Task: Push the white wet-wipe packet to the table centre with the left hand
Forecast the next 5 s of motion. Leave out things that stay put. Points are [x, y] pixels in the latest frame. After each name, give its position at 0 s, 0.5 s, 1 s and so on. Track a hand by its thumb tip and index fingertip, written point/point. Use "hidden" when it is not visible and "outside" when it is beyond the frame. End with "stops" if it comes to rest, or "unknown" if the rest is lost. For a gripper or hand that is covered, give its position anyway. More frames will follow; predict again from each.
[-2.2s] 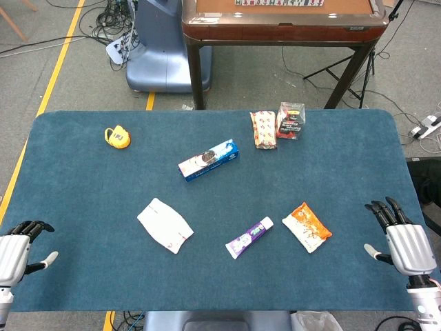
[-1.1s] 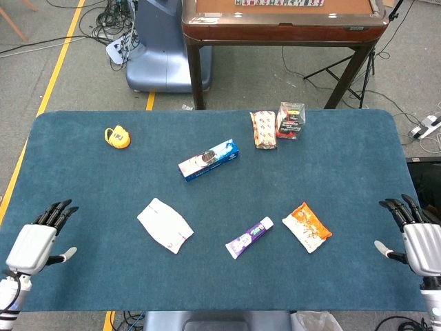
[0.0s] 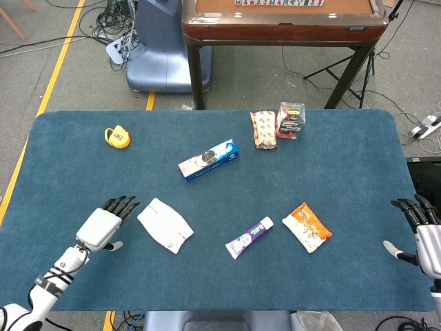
white wet-wipe packet: [165, 226] [165, 226] [165, 226] [165, 226] [165, 226] [167, 225] [173, 223] [180, 219] [187, 212] [192, 209] [194, 208]
left robot hand: [122, 243]/[140, 203] [134, 245]/[152, 206] [141, 243]/[160, 205] [141, 241]/[159, 203] [144, 237]/[162, 199] [150, 233]/[168, 196] [158, 232]/[177, 195] [167, 230]/[187, 195] [178, 226]/[198, 191] [187, 225]/[205, 188] [177, 224]/[195, 187]
right robot hand: [384, 241]/[391, 202] [386, 243]/[393, 202] [385, 243]/[392, 203] [386, 243]/[393, 202] [386, 243]/[393, 202] [387, 244]/[393, 203] [389, 245]/[397, 205] [395, 246]/[405, 205] [401, 246]/[413, 205] stops

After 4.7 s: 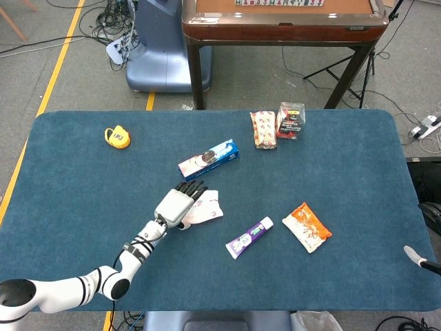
white wet-wipe packet: [194, 208] [194, 208] [194, 208] [194, 208] [194, 208] [199, 206] [207, 204] [214, 202] [221, 199] [225, 196] [227, 195]
left robot hand: [189, 224]/[207, 188] [168, 224]/[187, 186] [152, 219]/[172, 183] [158, 217]/[176, 180] [164, 217]/[183, 179] [173, 217]/[193, 180] [182, 216]/[203, 181] [190, 216]/[212, 181] [200, 215]/[223, 182] [205, 213]/[228, 179] [192, 210]/[213, 175]
right robot hand: [404, 247]/[418, 205] [401, 248]/[413, 207] [400, 248]/[411, 206] [400, 248]/[411, 206] [403, 248]/[415, 206] [408, 248]/[421, 208] [412, 250]/[426, 209] [416, 251]/[431, 210] [420, 250]/[435, 210] [423, 250]/[438, 210] [417, 251]/[431, 210]

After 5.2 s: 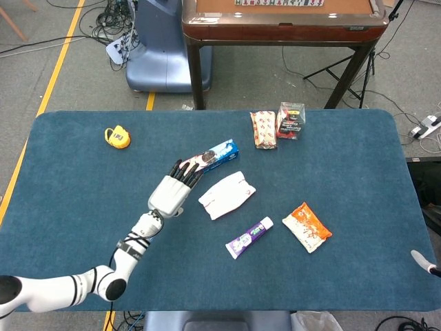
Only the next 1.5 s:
left robot hand: [183, 210]/[203, 172] [128, 220]/[142, 176] [96, 241]/[100, 193] [71, 253]/[64, 204]
right robot hand: [412, 251]/[425, 210] [400, 250]/[411, 210] [391, 249]/[400, 209] [394, 242]/[402, 203]

